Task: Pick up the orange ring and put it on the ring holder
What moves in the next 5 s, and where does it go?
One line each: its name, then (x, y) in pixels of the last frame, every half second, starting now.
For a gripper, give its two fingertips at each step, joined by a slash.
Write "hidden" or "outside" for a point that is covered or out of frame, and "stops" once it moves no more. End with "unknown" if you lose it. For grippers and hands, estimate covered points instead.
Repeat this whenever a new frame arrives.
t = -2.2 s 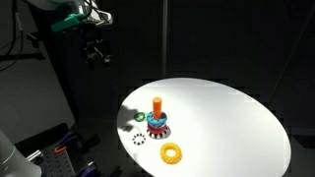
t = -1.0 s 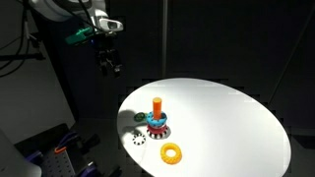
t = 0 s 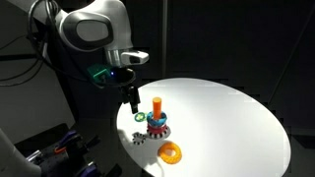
gripper: (135, 114)/(127, 105) (144, 130)/(137, 118) (152, 142)/(145, 128) (152, 142)/(145, 128) (152, 144)/(146, 129) (158, 148)/(153, 131) (165, 150)/(160, 133) (171, 153)/(165, 136) (171, 157)/(165, 140) (169, 159)/(164, 142) (169, 161)/(163, 144)

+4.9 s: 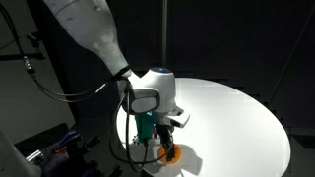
orange ring: (171, 153) (171, 153) (171, 153) (172, 153) (175, 156) (186, 166) stops
gripper: (169, 161)/(163, 144) (168, 162)/(163, 145) (168, 163)/(164, 145) (169, 161)/(166, 147) (171, 162)/(168, 148) (177, 159)/(174, 145) (181, 149)/(176, 137) (181, 154)/(175, 136) (179, 160)/(172, 142) (182, 164)/(173, 146) (184, 169)/(175, 151)

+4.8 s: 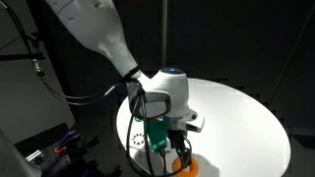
orange ring: (186, 167) (186, 168) (186, 171) (186, 160) (187, 149) (187, 136) (179, 111) (168, 94) (160, 91) (157, 92) (157, 97)
gripper: (184, 168)/(174, 149) (185, 170)/(177, 155) (183, 166)/(181, 161) (184, 165)/(182, 162) (185, 153)/(183, 151) (185, 131)/(183, 129) (178, 105)/(176, 104) (165, 91)/(164, 90) (158, 88)/(157, 88) (155, 90)/(154, 89) (155, 94)/(154, 94)

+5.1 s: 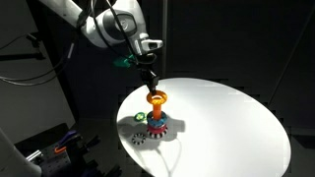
gripper: (155, 95)/(153, 94) (154, 97)/(153, 96) (157, 98)/(151, 95) (158, 97)/(149, 93) (159, 95)/(150, 91) (158, 94)/(150, 89) (157, 95)/(148, 88) (154, 97)/(146, 89) (155, 97)/(146, 89) stops

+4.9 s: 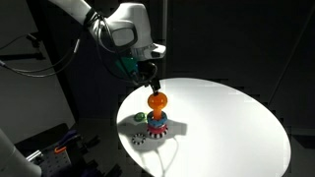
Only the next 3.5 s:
orange ring: (157, 101) (157, 101) (158, 102) (158, 108) (159, 114) stops
gripper: (156, 96)/(147, 87) (156, 95)/(147, 87) (156, 97)/(147, 89) (159, 97)/(150, 89) (161, 96)/(152, 87) (158, 93)/(149, 85) (150, 91)/(140, 83) (147, 87)/(135, 81)

